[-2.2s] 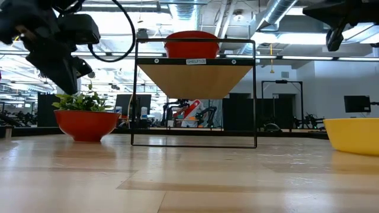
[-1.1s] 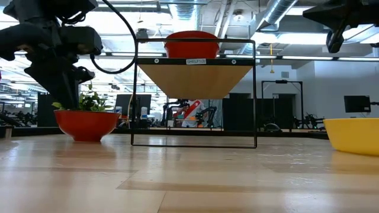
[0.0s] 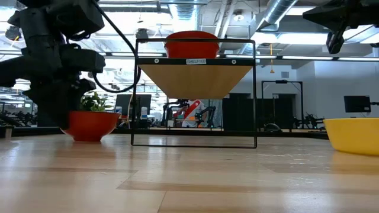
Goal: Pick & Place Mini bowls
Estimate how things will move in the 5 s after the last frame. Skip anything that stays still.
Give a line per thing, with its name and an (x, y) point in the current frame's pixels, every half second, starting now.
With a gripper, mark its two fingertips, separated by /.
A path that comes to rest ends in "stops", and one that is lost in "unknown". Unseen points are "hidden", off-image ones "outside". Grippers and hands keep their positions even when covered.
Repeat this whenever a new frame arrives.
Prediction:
red bowl: (88, 125) (89, 125) (91, 125) (91, 111) (91, 93) (98, 62) (117, 11) (165, 1) (180, 9) (189, 16) (191, 22)
robot's left gripper: (75, 127)/(66, 128) (79, 122)/(71, 123) (79, 121)/(76, 122) (80, 120)/(80, 120) (86, 94)/(86, 94) (83, 59)/(83, 59) outside outside outside (180, 15)/(180, 15) (181, 17)/(181, 17)

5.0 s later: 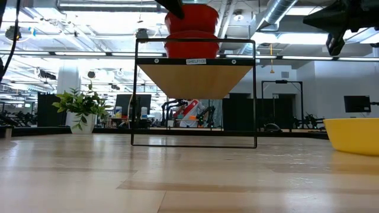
red bowl: (191, 22) (192, 30) (190, 37) stops
robot's left gripper: (181, 17)/(181, 17) (184, 25)/(184, 25) (181, 33)/(180, 33) (184, 31)/(183, 31) (186, 27)/(182, 26) outside (189, 18)/(186, 17) (190, 8)/(188, 8) outside outside outside

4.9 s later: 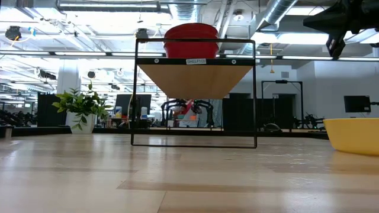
yellow bowl: hidden hidden hidden hidden hidden hidden (0, 114) (0, 115) (0, 118) (2, 102) (6, 73)

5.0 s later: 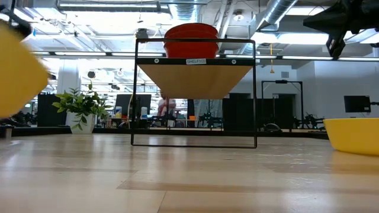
yellow bowl: (6, 71) (75, 15) hidden hidden hidden hidden (201, 6) (208, 18) (204, 29) (201, 32) hidden
robot's left gripper: outside outside outside outside outside outside (206, 15)/(206, 15) (207, 20)/(207, 20) (193, 41)/(193, 41) (197, 43)/(196, 43) (195, 53)/(195, 53)

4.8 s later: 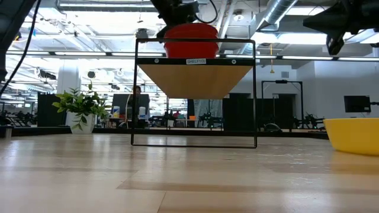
robot's left gripper: (194, 50)/(194, 50) (195, 55)/(195, 55) (189, 63)/(189, 63) (190, 65)/(190, 65) (192, 71)/(191, 71) (193, 73)/(193, 73) (193, 73)/(193, 73) (194, 73)/(192, 73) (192, 61)/(191, 61) (185, 24)/(185, 23) (175, 5)/(176, 3)

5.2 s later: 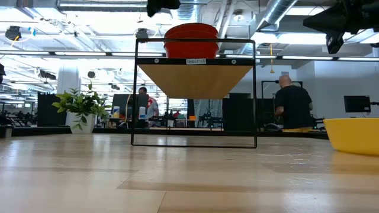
robot's left gripper: (177, 8)/(178, 5) (164, 9)/(163, 5) (137, 24)/(135, 20) (127, 31)/(125, 27) (110, 18)/(107, 13) (103, 24)/(100, 20) (105, 42)/(103, 39) stops
robot's right gripper: (303, 23)/(303, 23) (303, 23)/(303, 23) (303, 9)/(303, 9) outside outside outside (293, 13)/(293, 13) (343, 43)/(343, 43) (338, 57)/(338, 57) (345, 69)/(345, 69) (358, 62)/(350, 73)

